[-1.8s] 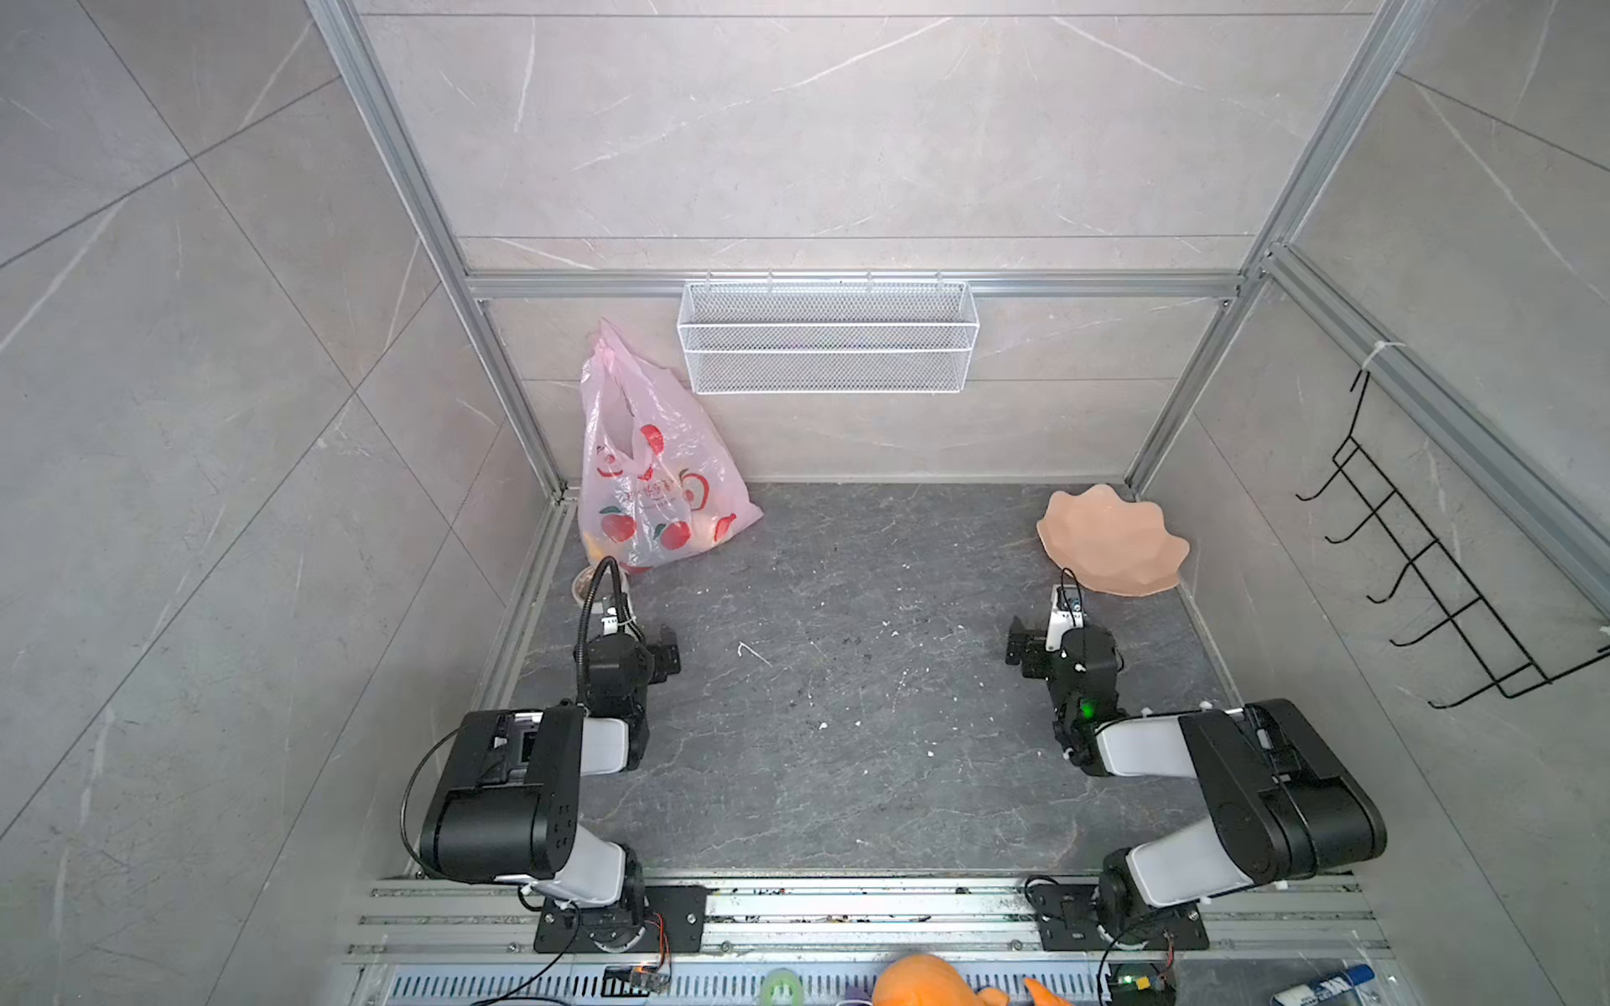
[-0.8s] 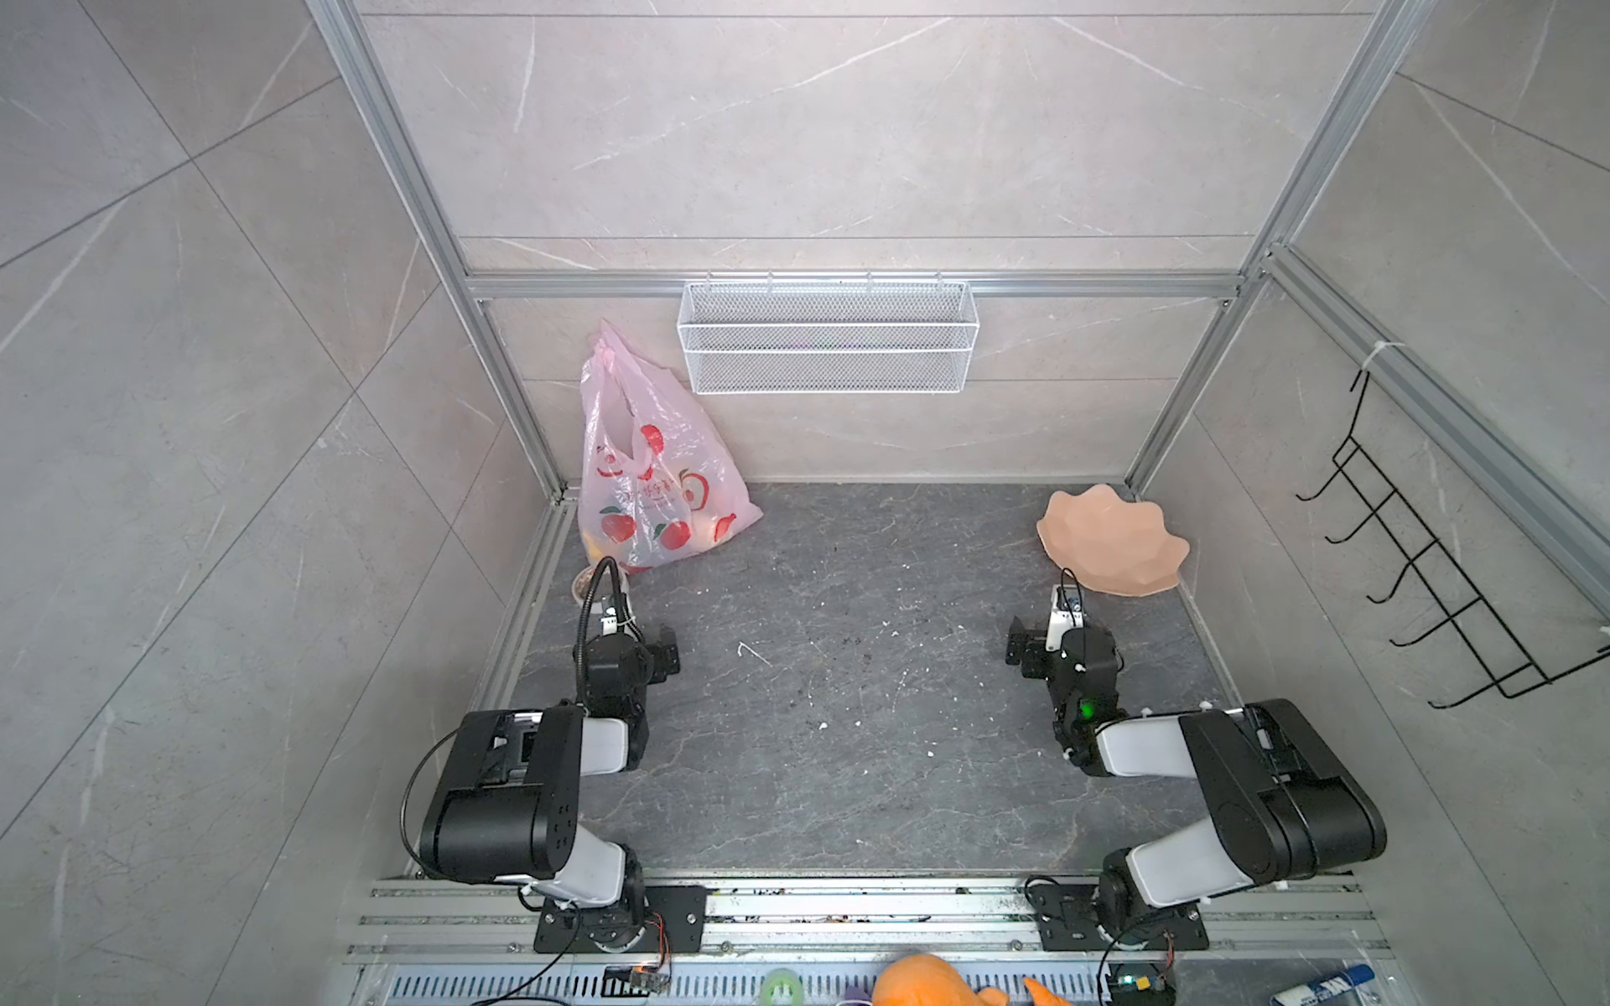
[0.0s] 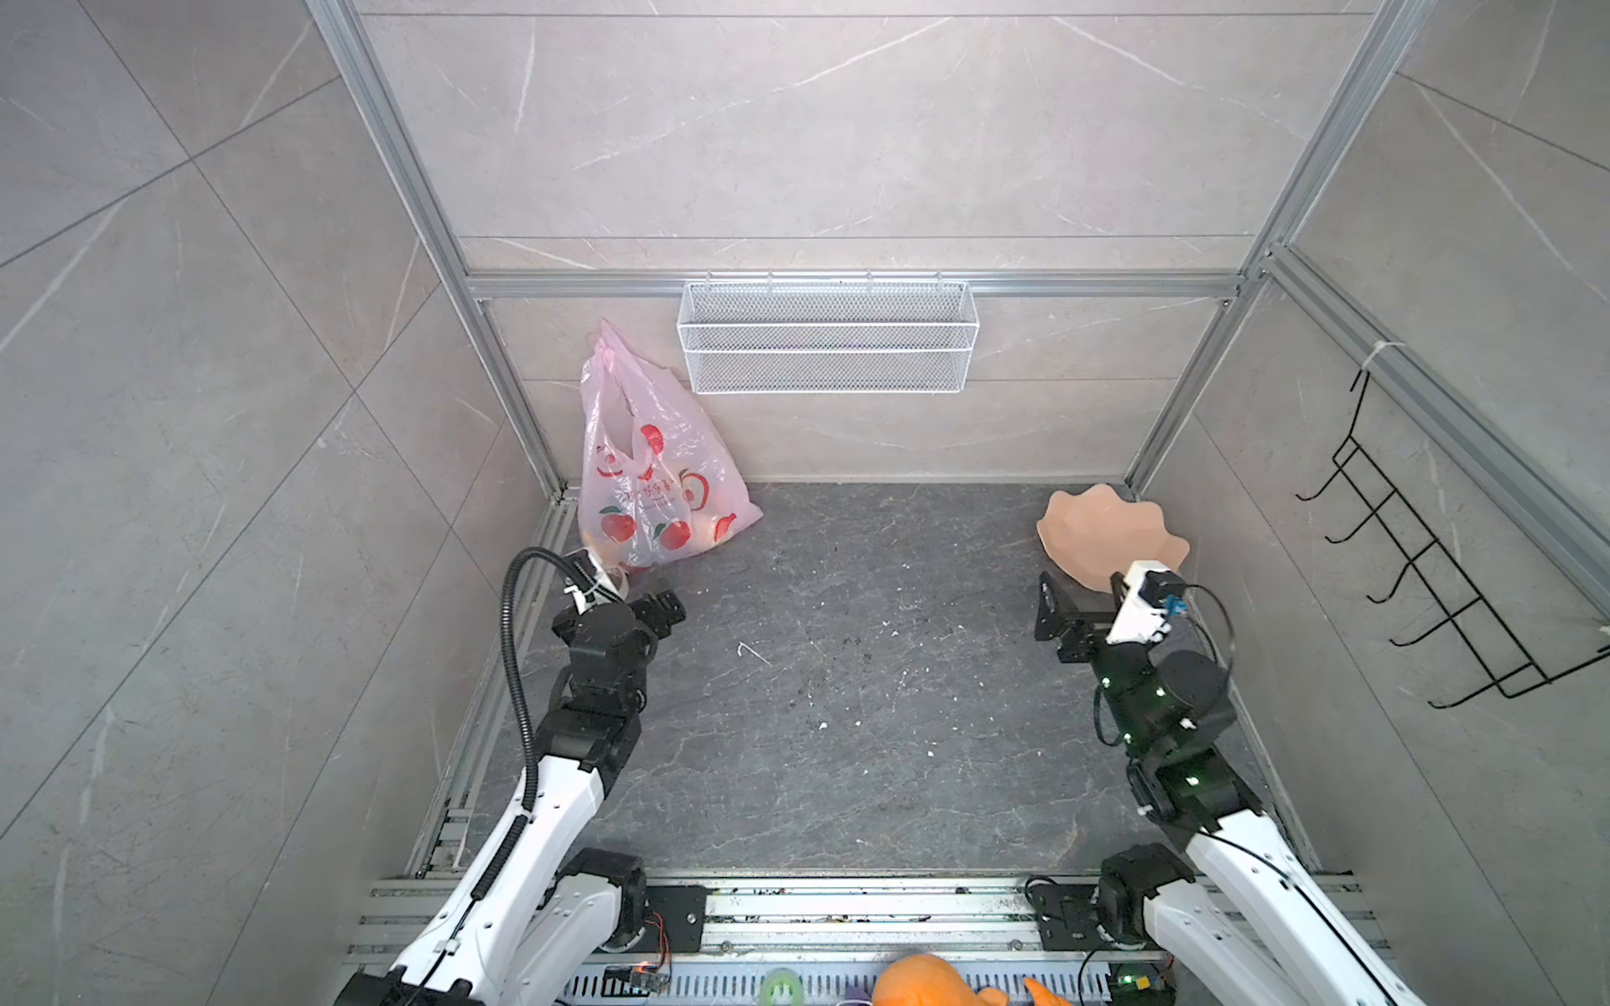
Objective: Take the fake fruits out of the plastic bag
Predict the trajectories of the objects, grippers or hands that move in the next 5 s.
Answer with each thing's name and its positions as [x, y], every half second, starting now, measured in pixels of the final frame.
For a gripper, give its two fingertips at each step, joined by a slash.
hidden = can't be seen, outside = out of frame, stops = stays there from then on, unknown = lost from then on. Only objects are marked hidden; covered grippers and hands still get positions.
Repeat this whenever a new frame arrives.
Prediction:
pink plastic bag: [657, 468] [657, 468] [657, 468] [657, 468] [679, 480] [707, 495] [734, 511] [747, 598] [749, 648] [740, 658] [745, 664]
left gripper: [641, 583]/[672, 586] [644, 453]/[672, 460] [609, 372]/[634, 375] [624, 374]/[642, 373] [645, 383]/[661, 380] [668, 393]/[683, 390] [692, 402]/[704, 400] [734, 546]/[748, 525] [729, 645]/[743, 600] [713, 670]/[726, 628] [680, 677]/[686, 648]
right gripper: [1044, 576]/[1112, 578] [1062, 601]/[1127, 614] [1044, 611]/[1109, 624] [1023, 615]/[1086, 626] [1022, 617]/[1085, 627] [1027, 618]/[1090, 628] [1031, 619]/[1094, 629] [938, 618]/[995, 616] [808, 651]/[848, 627] [751, 675]/[772, 646] [778, 665]/[792, 646]

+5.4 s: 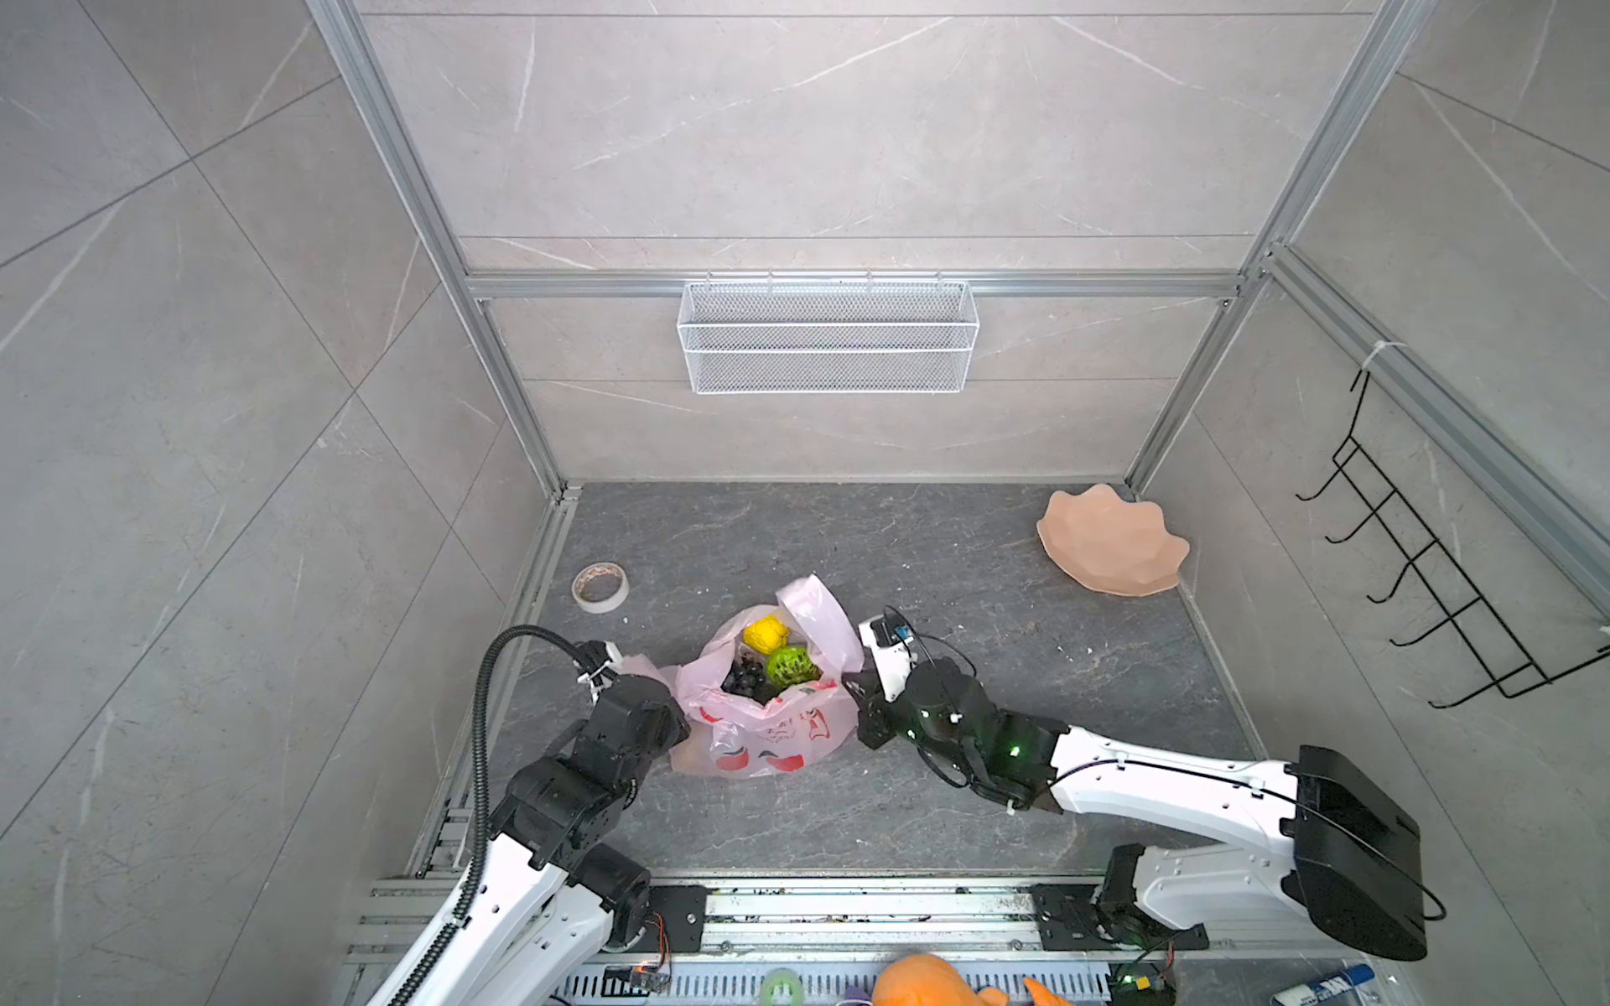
pink plastic bag: [755, 689] [753, 695] [755, 694] [757, 698] [764, 682] [770, 656] stops
bumpy green fruit: [790, 669] hidden hidden hidden hidden [772, 634] hidden hidden [789, 635] stops
dark grape bunch: [747, 679] [747, 683] [747, 686] [743, 689] hidden [745, 634] [746, 638] [746, 645] stops
left gripper: [659, 697]/[667, 687] [658, 684]/[675, 669] [707, 669]/[735, 650] [741, 700]/[773, 687] [705, 668]/[722, 657] [699, 641]/[706, 629] [716, 640]/[719, 626] [718, 654]/[721, 639] [714, 668]/[717, 654] stops
right gripper: [845, 684]/[855, 677] [841, 706]/[850, 697] [830, 700]/[840, 692] [835, 699]/[845, 692] [877, 677]/[885, 668] [893, 660]/[902, 652] [832, 696]/[857, 670] [794, 685]/[819, 655] [804, 635]/[813, 612] [806, 620]/[811, 598] [807, 618]/[814, 600]

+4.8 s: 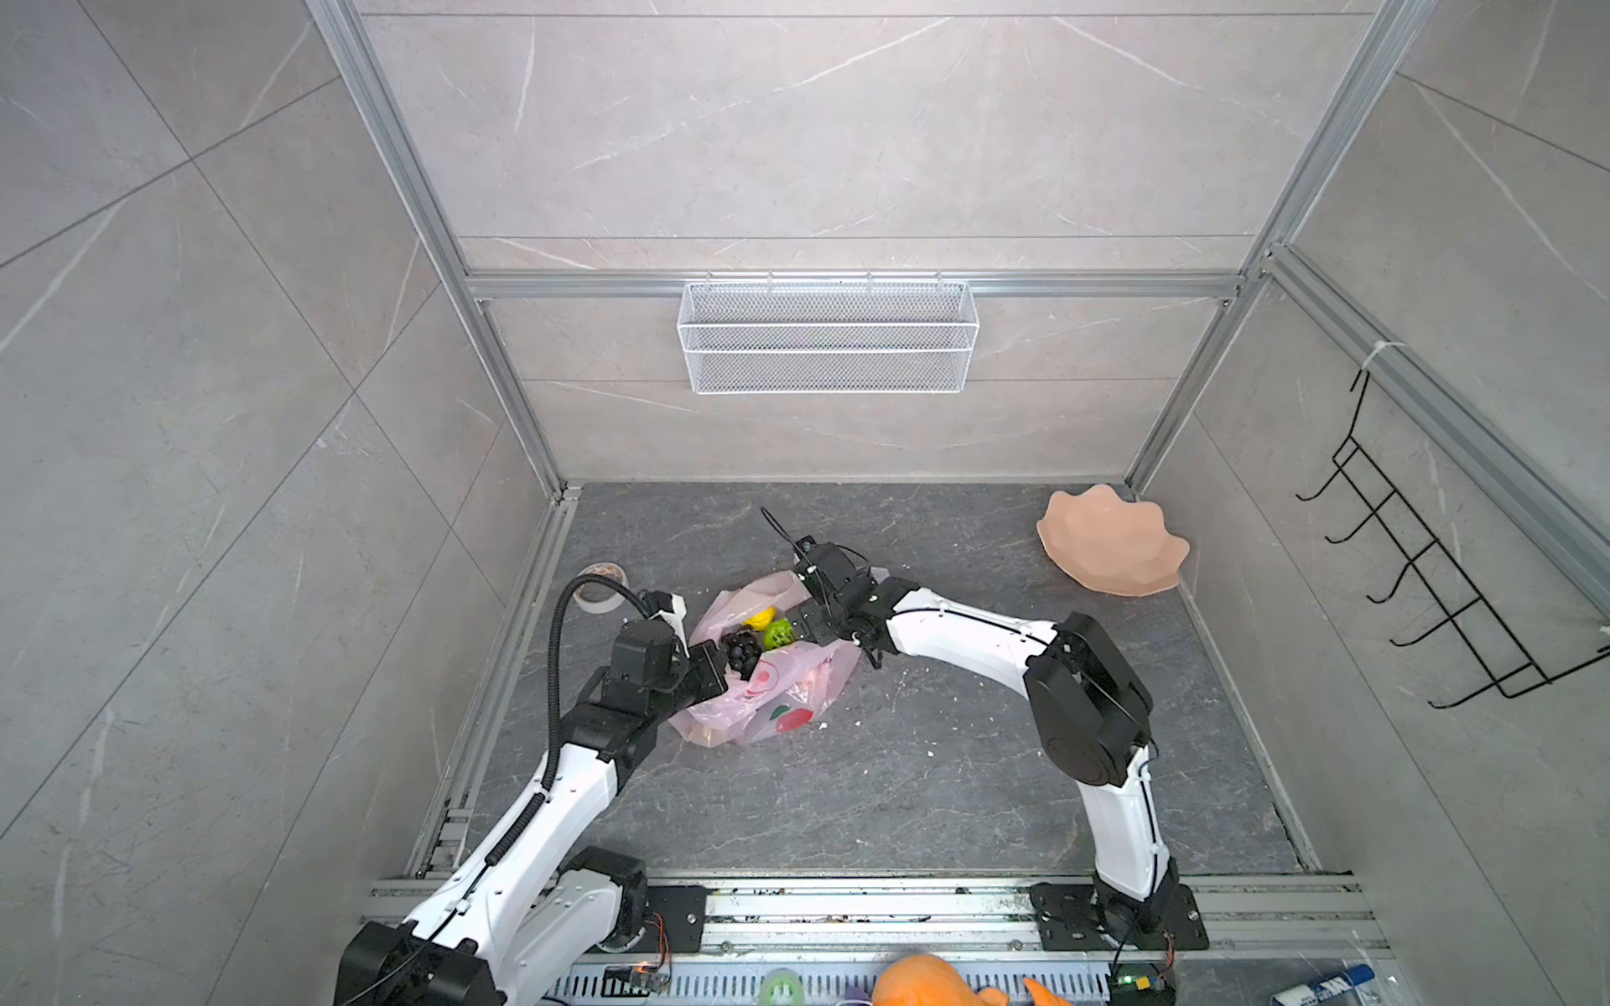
pink plastic bag: [767, 659] [770, 654] [799, 646] [800, 624] [790, 607] [794, 615] [803, 611] [806, 624] stops
bumpy green fruit: [780, 634] [785, 631] [821, 621] hidden hidden [800, 602] [802, 606] hidden [809, 620] stops
yellow lemon: [765, 619] [762, 621] [792, 617] [790, 599] [782, 583] hidden hidden hidden hidden hidden hidden
small orange fruit: hidden [810, 614] [854, 609] [853, 601] [836, 572] [826, 579] [828, 581] hidden hidden hidden hidden
left gripper: [714, 674]/[717, 661] [712, 674]/[714, 661] [703, 664]/[708, 651] [714, 619]/[720, 606] [702, 630]/[707, 617] [724, 653]/[726, 643] [739, 665]/[742, 655] [747, 672]/[749, 661] [740, 670]/[743, 660] [732, 673]/[734, 663] [726, 678]/[729, 668]
right gripper: [795, 624]/[802, 604] [820, 611]/[828, 596] [881, 590]/[888, 581] [875, 576]/[883, 568] [858, 541]/[870, 532] [851, 559]/[870, 542] [831, 592]/[851, 574] [796, 654]/[813, 635] [840, 672]/[846, 653] [826, 649]/[829, 625] [800, 617]/[805, 592]

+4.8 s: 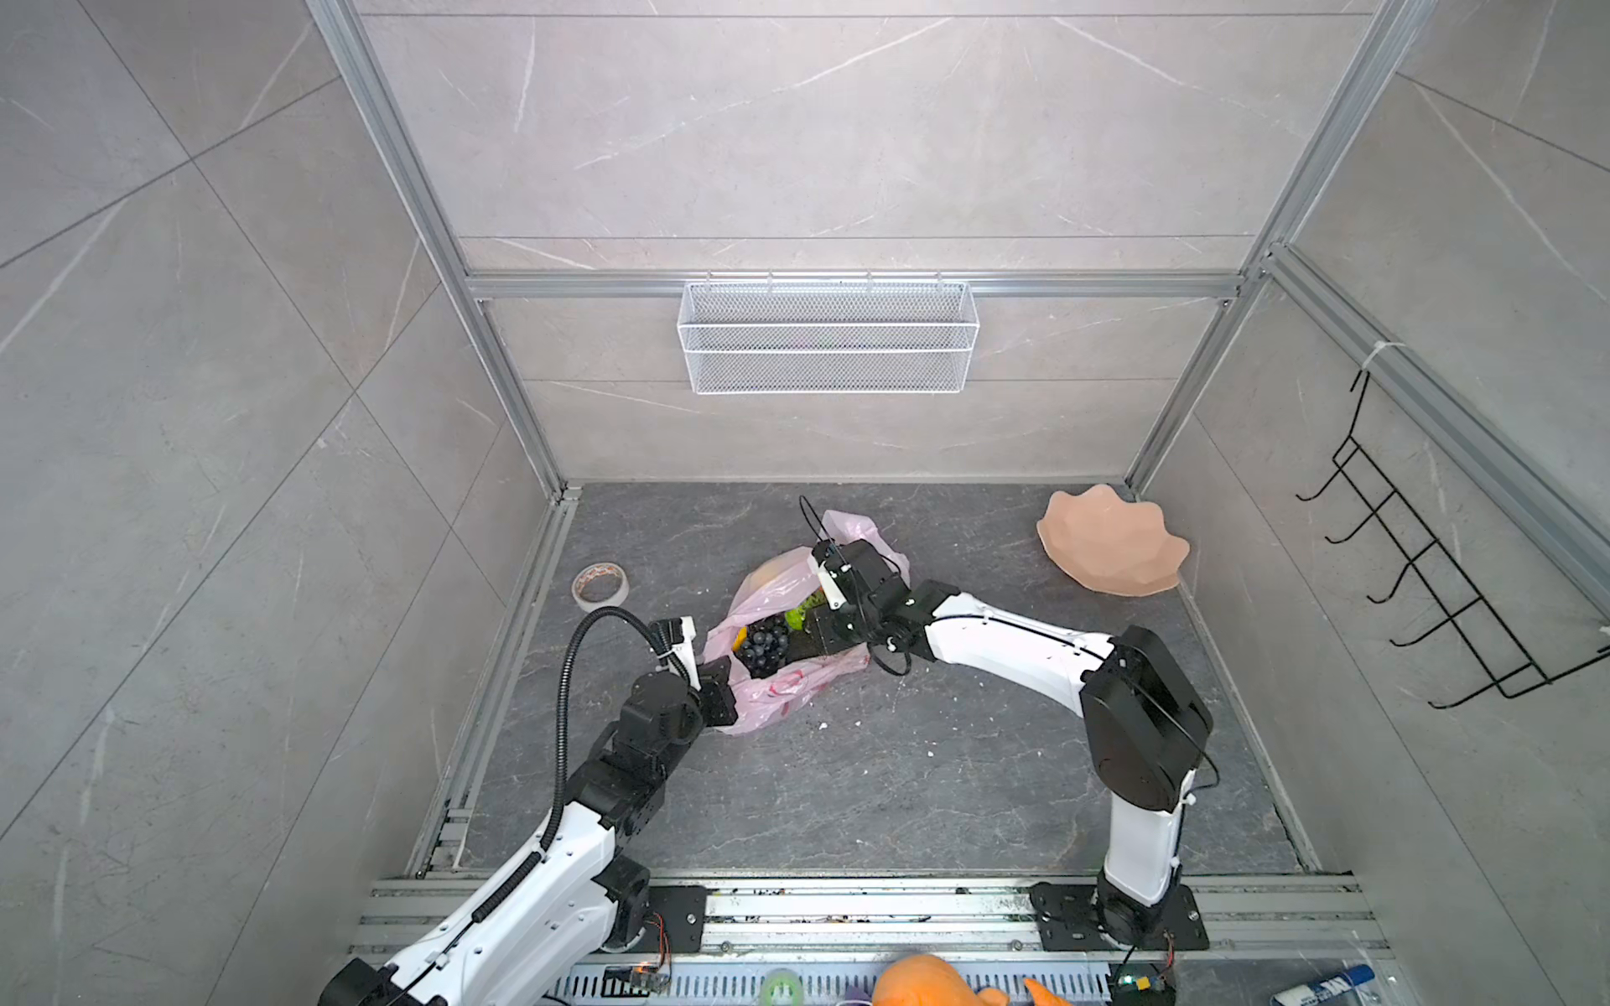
peach scalloped bowl: [1112, 541] [1112, 541] [1112, 541] [1112, 541] [1112, 541] [1105, 538] [1090, 533] [1047, 568] [982, 636] [944, 681] [933, 702]
right gripper: [813, 641]/[815, 614] [785, 590]/[793, 567] [828, 564]/[844, 547] [969, 568]/[991, 551] [1094, 581]/[1110, 563] [1105, 582]/[1115, 570] [1105, 572]/[1115, 561] [1085, 606]/[1096, 596] [1041, 671]/[1051, 661] [1012, 710]/[1026, 697] [1001, 714]/[1021, 697]

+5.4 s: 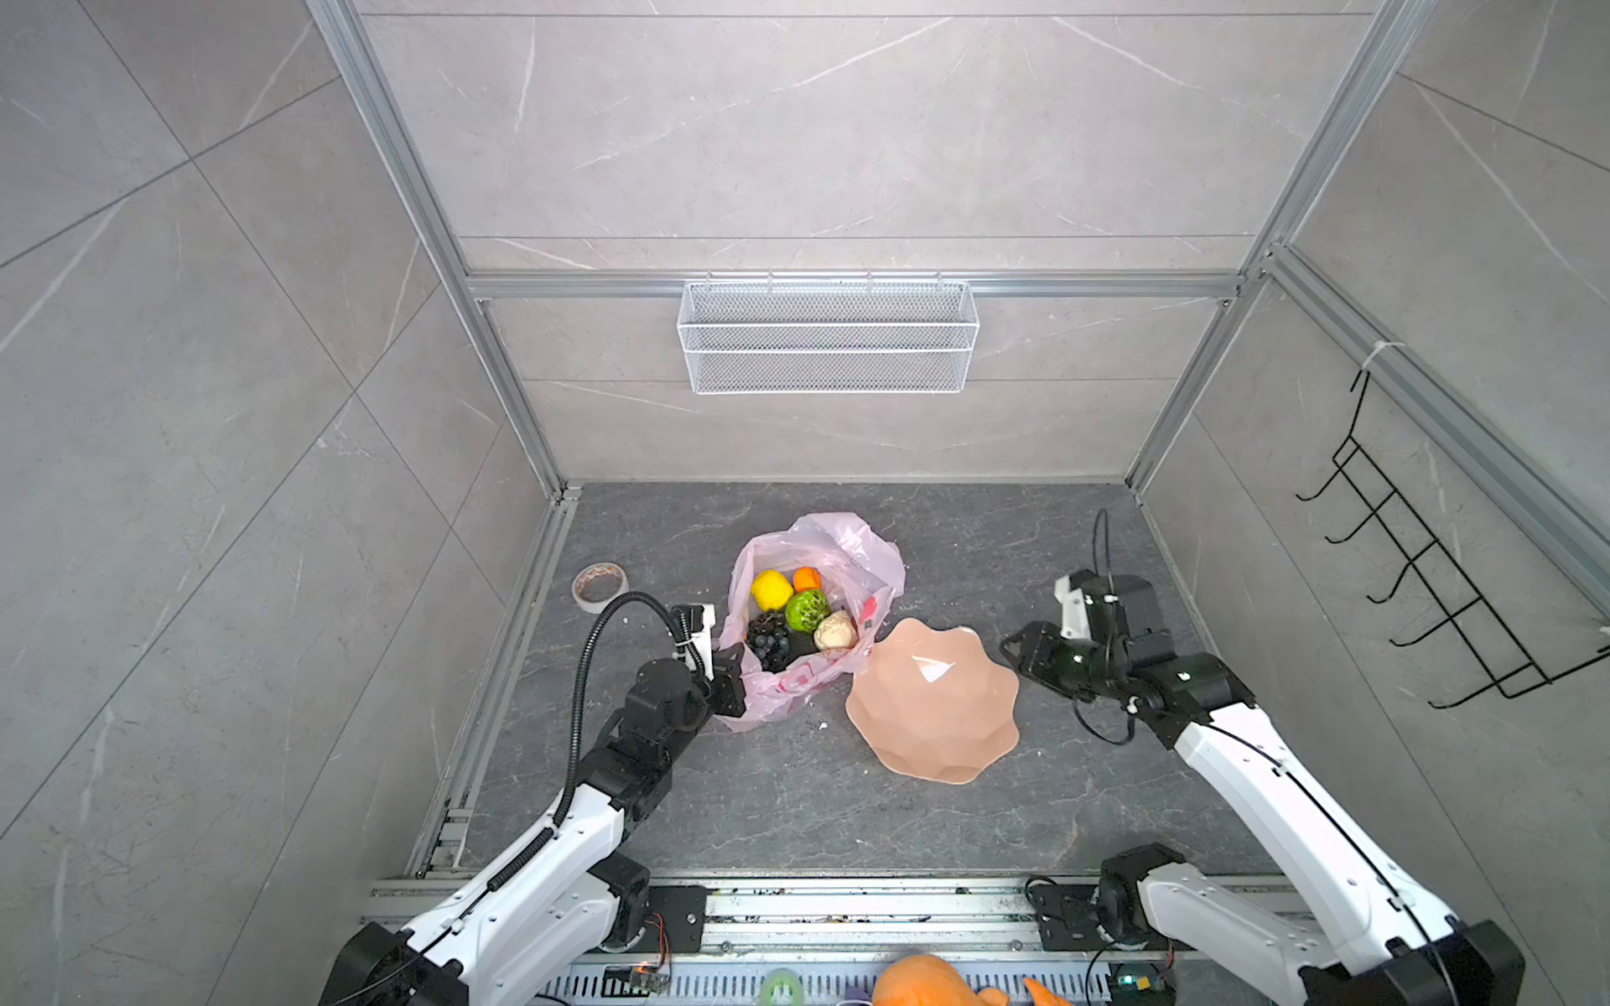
right gripper: [999, 649]/[1021, 634] [787, 636]/[800, 606] [790, 669]/[795, 639] [787, 601]/[800, 576] [790, 606]/[818, 601] [792, 611]/[825, 606] [790, 606]/[823, 601] [777, 606]/[815, 606] [776, 611]/[813, 609] [786, 618]/[823, 611] [837, 641]/[873, 628]

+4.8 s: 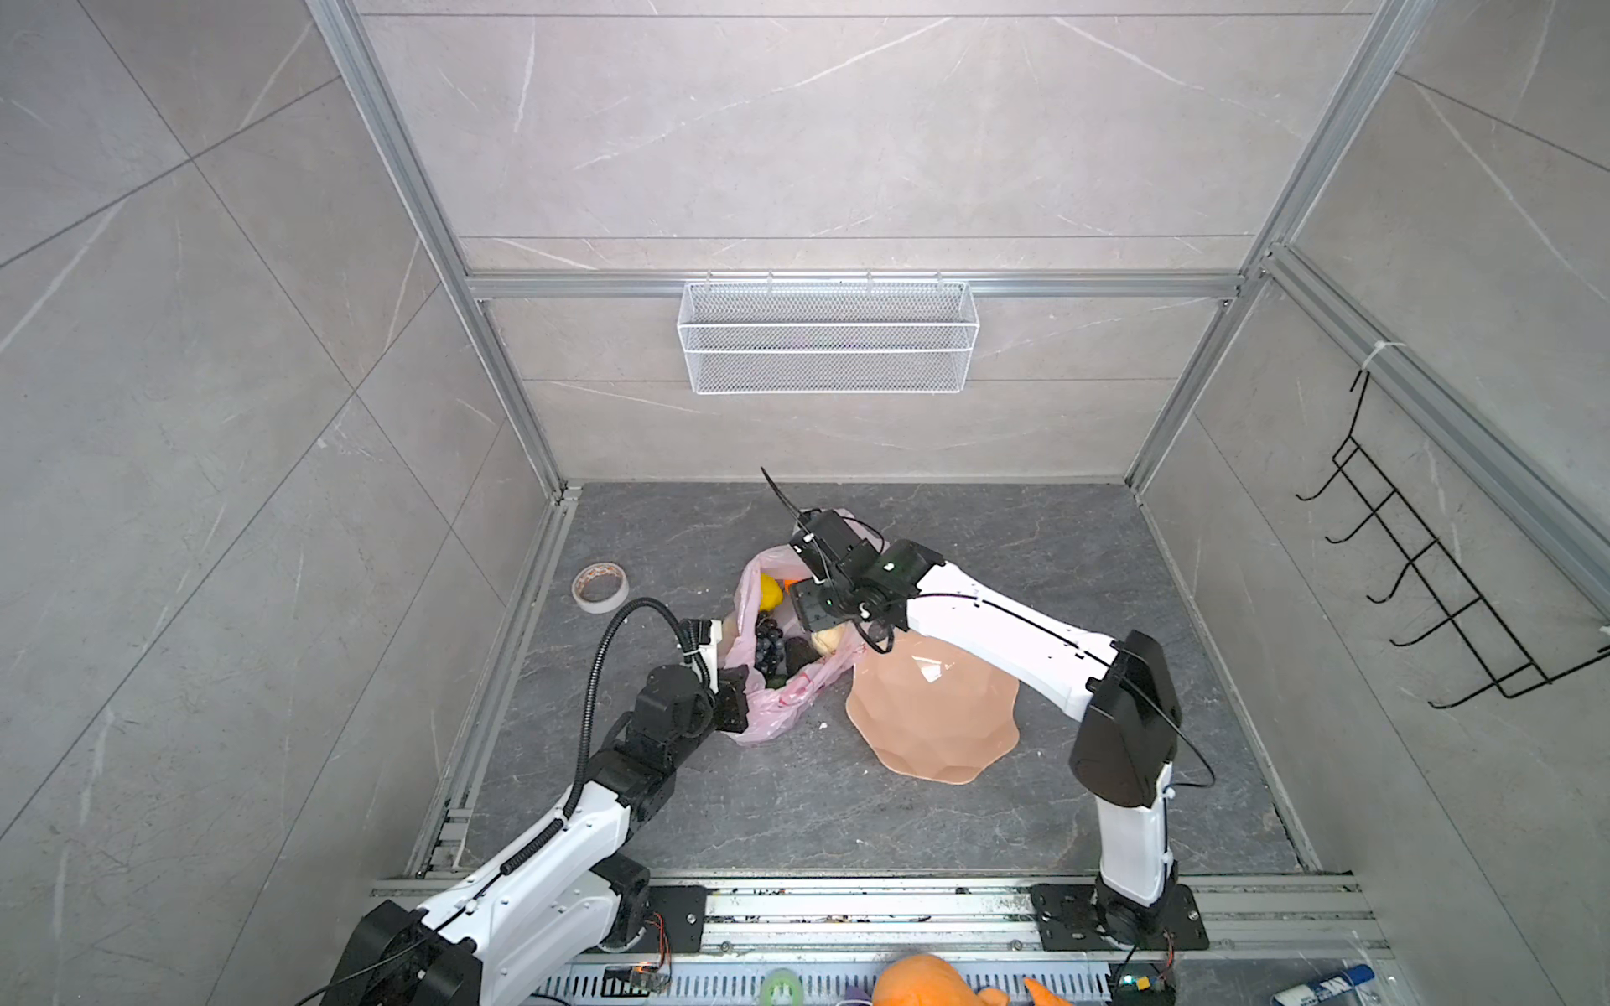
right gripper: [802, 624]/[838, 611] [888, 666]/[926, 654] [913, 699]/[956, 682] [909, 701]/[960, 683] [905, 703]/[964, 683] [900, 692]/[961, 673] [860, 658]/[913, 643] [770, 619]/[813, 611] [755, 609]/[792, 601] [740, 604]/[777, 594] [734, 601]/[770, 594]

